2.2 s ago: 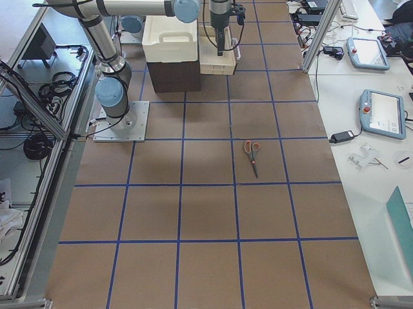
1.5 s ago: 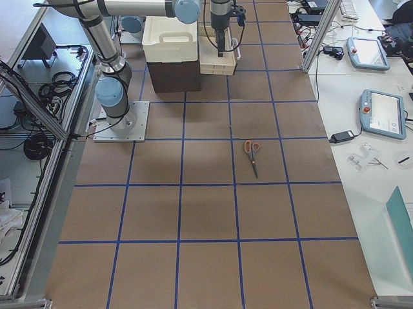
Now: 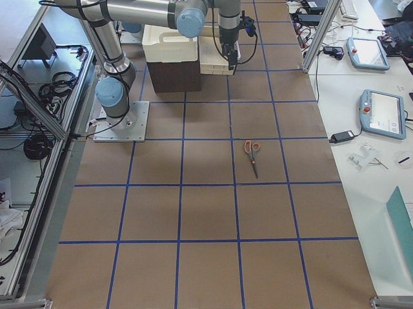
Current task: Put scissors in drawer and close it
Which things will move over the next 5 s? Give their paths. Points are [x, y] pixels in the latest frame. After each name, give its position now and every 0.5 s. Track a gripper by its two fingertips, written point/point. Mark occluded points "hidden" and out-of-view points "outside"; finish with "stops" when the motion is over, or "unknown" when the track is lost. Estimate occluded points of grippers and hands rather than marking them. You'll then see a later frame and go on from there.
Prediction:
robot's right gripper: [225, 57]/[232, 71] [230, 81]/[243, 94] [235, 114]/[253, 123] [241, 135]/[260, 139] [244, 148]/[263, 149] [244, 154]/[262, 153] [247, 158]/[265, 156] [248, 159]/[264, 158] [250, 160]/[261, 159] [252, 159]/[258, 158] [258, 150]/[259, 150]

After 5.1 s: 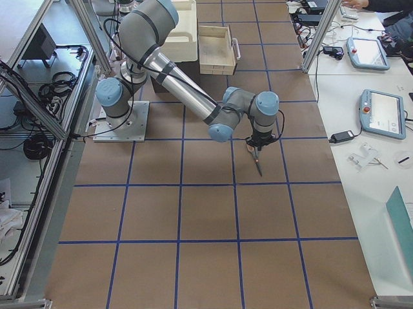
orange-handled scissors: [255, 154] [255, 154] [255, 154] [255, 154] [255, 154] [255, 152] [255, 147] [253, 130] [248, 99] [242, 67] [230, 51]
robot's right gripper: [259, 149]/[259, 149] [256, 147]/[260, 146] [251, 152]/[267, 150] [248, 154]/[266, 152] [247, 156]/[263, 154] [250, 158]/[257, 158] [251, 156]/[258, 156] [251, 136]/[258, 135] [247, 99]/[254, 99] [238, 70]/[245, 70] [226, 53]/[233, 54]

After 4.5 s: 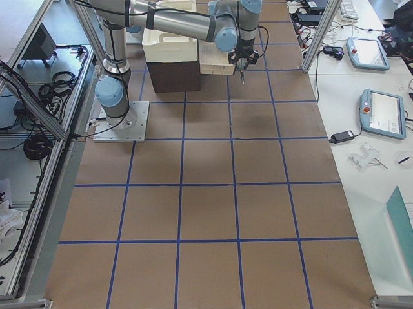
orange-handled scissors: [242, 67] [230, 51] [222, 44] [219, 45] [217, 47] [217, 48] stops
robot's left gripper: outside outside outside outside outside outside outside outside outside/[235, 4] [242, 13]/[245, 21] [250, 28]/[255, 36]
robot's right gripper: [237, 70]/[245, 70] [226, 53]/[233, 54] [217, 46]/[224, 46] [214, 47]/[221, 47] [213, 49]/[219, 50] [211, 44]/[224, 46] [222, 40]/[237, 45] [236, 49]/[244, 59] [239, 52]/[241, 63] [238, 53]/[238, 64] [234, 54]/[233, 65]

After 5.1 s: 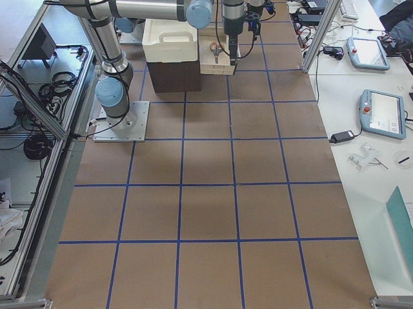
wooden drawer with white handle: [217, 50] [217, 50] [217, 50] [217, 50] [217, 50] [216, 50] [215, 50] [214, 49] [212, 49] [210, 49] [209, 49]
robot's left gripper: [251, 30]/[255, 38] [250, 42]/[254, 51] [246, 50]/[249, 59] [243, 51]/[245, 60] [240, 51]/[242, 60] [238, 49]/[240, 58] [237, 48]/[239, 57] [236, 47]/[239, 56] [235, 44]/[237, 53] [234, 44]/[236, 53] [231, 43]/[233, 52]

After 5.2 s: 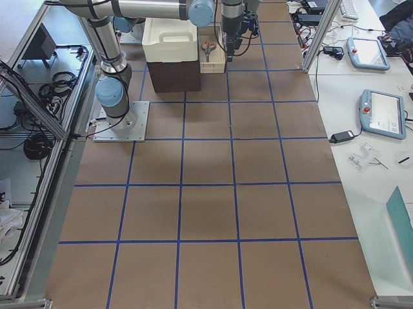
wooden drawer with white handle: [208, 49] [205, 48] [202, 48] [198, 48] [194, 48] [192, 48] [189, 48] [187, 48] [186, 48] stops
robot's left gripper: [230, 42]/[232, 51] [227, 41]/[229, 51] [224, 40]/[226, 50] [220, 40]/[221, 49] [218, 39]/[219, 49] [215, 39]/[216, 48] [213, 39]/[213, 49] [211, 39]/[212, 48] [208, 39]/[209, 49] stops

